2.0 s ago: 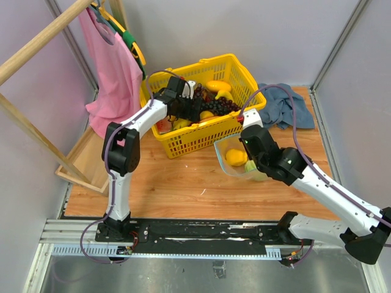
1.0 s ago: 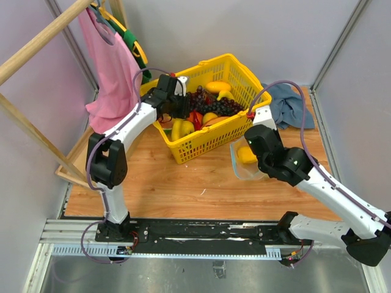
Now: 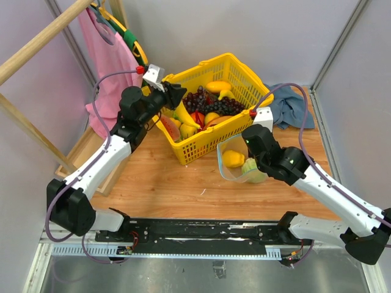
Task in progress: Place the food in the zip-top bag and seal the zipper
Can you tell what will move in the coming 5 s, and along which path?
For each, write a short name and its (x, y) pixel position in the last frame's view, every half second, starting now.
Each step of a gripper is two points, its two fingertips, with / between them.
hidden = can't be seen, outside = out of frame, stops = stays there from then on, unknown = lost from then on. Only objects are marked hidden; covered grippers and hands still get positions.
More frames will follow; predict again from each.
clear zip-top bag: (241, 160) (240, 159) (237, 159) (233, 160) (233, 163) (235, 167) (234, 167) (232, 167) (234, 163) (236, 160) (238, 160)
long yellow banana: (185, 115) (194, 121) (212, 149) (222, 159) (225, 166) (228, 174) (226, 174) (222, 175) (221, 172) (220, 168) (225, 164)
robot's left gripper: (182, 86)/(187, 88) (184, 90)/(189, 93) (205, 119)/(210, 123) (215, 127)/(221, 130) (224, 138)/(229, 141) (226, 143)/(231, 145) (222, 145)/(237, 151) (206, 145)/(227, 151) (204, 165)/(214, 167) (217, 148)/(217, 148) (225, 142)/(226, 142)
robot's right gripper: (255, 141)/(255, 141) (253, 141)/(253, 141) (245, 141)/(245, 141) (240, 143)/(240, 143) (238, 144)/(239, 144) (238, 145)/(238, 145) (237, 145)/(237, 145) (237, 145)/(238, 145) (238, 145)/(238, 145) (247, 149)/(248, 148) (252, 148)/(252, 148)

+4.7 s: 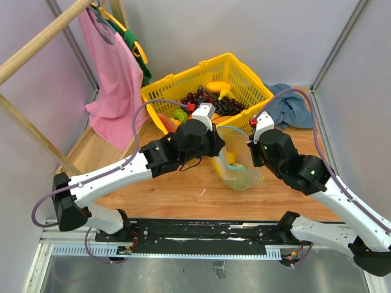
long yellow banana: (219, 167) (228, 162) (232, 163) (230, 168) (230, 167) (230, 168) (230, 167) (230, 167) (229, 168) (228, 168) hidden
yellow apple: hidden hidden hidden (188, 129) (188, 129) (188, 129) (188, 126) (184, 115) (188, 110) (201, 123) (214, 141)
robot's left gripper: (224, 142)/(224, 142) (223, 143)/(223, 143) (208, 134)/(223, 137) (181, 102)/(200, 105) (179, 119)/(195, 123) (183, 127)/(199, 132) (185, 127)/(200, 132) (179, 111)/(195, 114) (177, 105)/(194, 107) (196, 120)/(211, 127) (218, 141)/(232, 154)
robot's right gripper: (251, 148)/(251, 148) (248, 150)/(248, 150) (252, 146)/(252, 146) (251, 146)/(251, 146) (250, 146)/(250, 146) (247, 147)/(248, 146) (247, 147)/(247, 146) (247, 147)/(247, 146) (246, 147)/(246, 147) (244, 146)/(245, 146) (242, 147)/(242, 147)

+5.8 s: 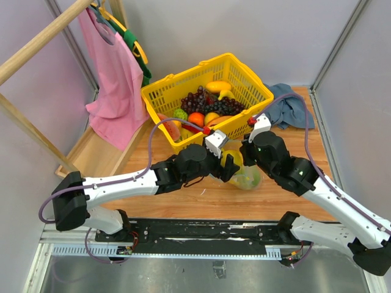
long yellow banana: hidden hidden (221, 166) (220, 169) (221, 171) (223, 171) stops
yellow apple: (232, 161) (230, 167) (229, 172) (230, 171) (230, 170) (232, 172) (235, 174) stops
robot's left gripper: (225, 154)/(239, 166) (223, 154)/(239, 168) (205, 155)/(223, 163) (213, 171)/(214, 171) (226, 159)/(226, 159) (219, 166)/(219, 166) (210, 158)/(222, 164) (187, 120)/(207, 124) (181, 114)/(199, 116) (185, 121)/(201, 123) (189, 126)/(204, 128)
robot's right gripper: (241, 148)/(241, 148) (241, 148)/(241, 148) (241, 148)/(241, 148) (243, 148)/(243, 148) (256, 145)/(256, 145) (257, 146)/(257, 146) (256, 145)/(257, 145) (257, 146)/(257, 146) (256, 146)/(256, 146) (251, 146)/(251, 146) (248, 147)/(248, 147)

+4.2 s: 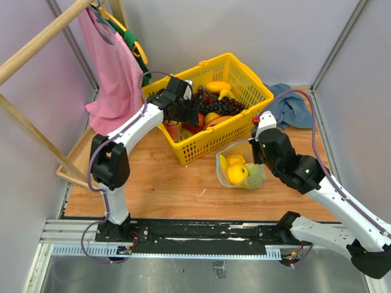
orange persimmon: (196, 120) hidden hidden (197, 118) (198, 119) (199, 119) (200, 119) (197, 124) (192, 128) stops
robot's left gripper: (182, 120)/(198, 121) (187, 125)/(203, 127) (191, 125)/(204, 127) (192, 116)/(198, 117) (189, 111)/(204, 113) (192, 112)/(207, 115) (193, 113)/(209, 117) (196, 114)/(211, 118) (193, 116)/(200, 117) (184, 114)/(201, 116) (185, 126)/(203, 127)
robot's right gripper: (254, 146)/(254, 146) (250, 146)/(250, 146) (247, 147)/(248, 147) (246, 148)/(247, 148) (245, 148)/(246, 148) (243, 149)/(244, 149) stops

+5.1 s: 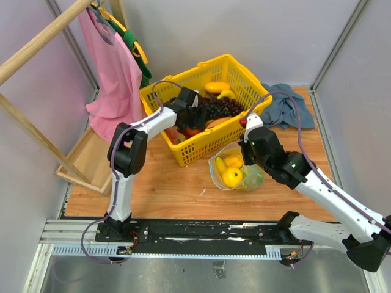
long yellow banana: (222, 170) (222, 170) (222, 170) (222, 170) (220, 170) (220, 174) hidden hidden (228, 181) (226, 177) (223, 172)
orange persimmon: (194, 128) (193, 123) (192, 118) (193, 108) (208, 128) (222, 151) (231, 163) (232, 161) stops
robot's left gripper: (185, 126)/(203, 127) (187, 127)/(203, 128) (184, 116)/(201, 117) (182, 104)/(200, 105) (200, 118)/(217, 127) (218, 147)/(232, 162) (226, 158)/(241, 172) (221, 151)/(238, 163) (221, 150)/(242, 162) (214, 148)/(234, 160) (201, 163)/(216, 168)

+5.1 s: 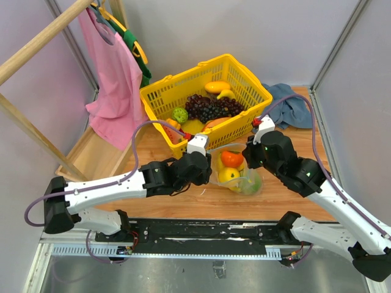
orange persimmon: (232, 159) (236, 160) (240, 161) (242, 162) (243, 162) (243, 163) stops
robot's left gripper: (203, 168)/(212, 170) (216, 159)/(216, 159) (212, 161)/(212, 161) (208, 160)/(213, 163) (192, 141)/(210, 146) (177, 118)/(197, 119) (174, 116)/(193, 117) (169, 114)/(186, 115) (172, 115)/(189, 116) (172, 111)/(188, 112) (178, 106)/(194, 107)
robot's right gripper: (243, 152)/(243, 152) (255, 148)/(255, 148) (259, 148)/(259, 148) (253, 150)/(253, 150) (252, 149)/(252, 149) (251, 148)/(251, 148) (248, 148)/(248, 148) (246, 149)/(246, 149) (243, 150)/(243, 150) stops

